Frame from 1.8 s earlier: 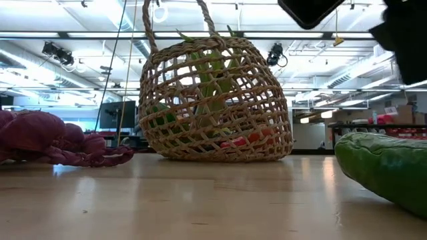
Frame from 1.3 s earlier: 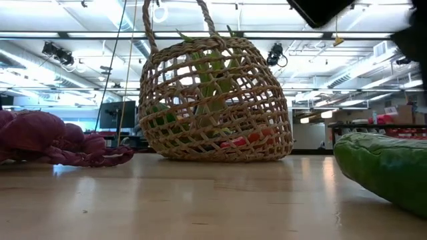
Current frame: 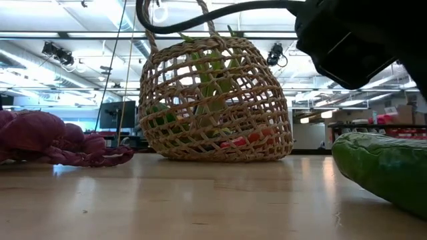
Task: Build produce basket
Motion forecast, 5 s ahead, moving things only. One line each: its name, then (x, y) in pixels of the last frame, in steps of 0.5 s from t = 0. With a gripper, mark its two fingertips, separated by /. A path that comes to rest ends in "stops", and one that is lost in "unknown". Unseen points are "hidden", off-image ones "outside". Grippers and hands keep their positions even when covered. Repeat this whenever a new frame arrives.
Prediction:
dark green cucumber: (402, 175) (392, 145) (382, 116) (336, 87) (281, 58) (226, 30) (206, 47) (195, 75) (184, 104) (181, 109) (181, 109)
robot's right gripper: outside outside outside (315, 10)/(336, 32) outside/(248, 9) (212, 17)/(219, 30) (210, 18)/(219, 43) outside/(240, 27) outside/(295, 22) outside/(375, 32) outside

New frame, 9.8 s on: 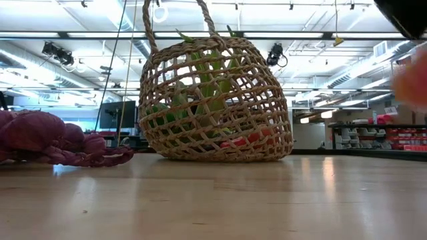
red-orange mango: (419, 80) hidden (238, 5) (207, 62) (187, 96) stops
robot's right gripper: outside outside outside/(239, 21) (221, 8)/(232, 43) outside/(246, 13) outside/(318, 29) outside outside outside outside outside

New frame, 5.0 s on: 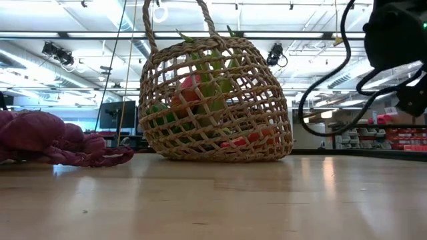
red-orange mango: (187, 96) (187, 96) (187, 96) (187, 96) (188, 99) (190, 105) (191, 109) stops
red bell pepper: hidden (423, 84) (282, 9) (238, 6) hidden hidden (238, 126) stops
robot's right gripper: outside outside outside/(276, 6) outside/(242, 22) (231, 8)/(242, 34) (271, 14)/(285, 39) outside/(364, 26) outside/(400, 13) outside outside outside

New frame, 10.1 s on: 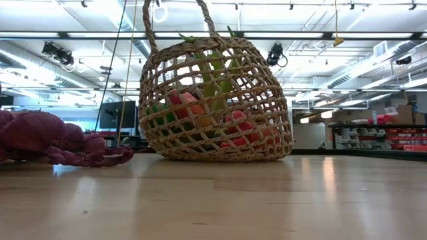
smooth green cucumber: hidden hidden hidden hidden hidden hidden (353, 31) (289, 9) (240, 4) (227, 15) (230, 29)
robot's right gripper: outside outside outside outside outside outside (399, 40)/(402, 47) outside outside/(237, 5) (230, 14)/(232, 20) (236, 16)/(238, 25)

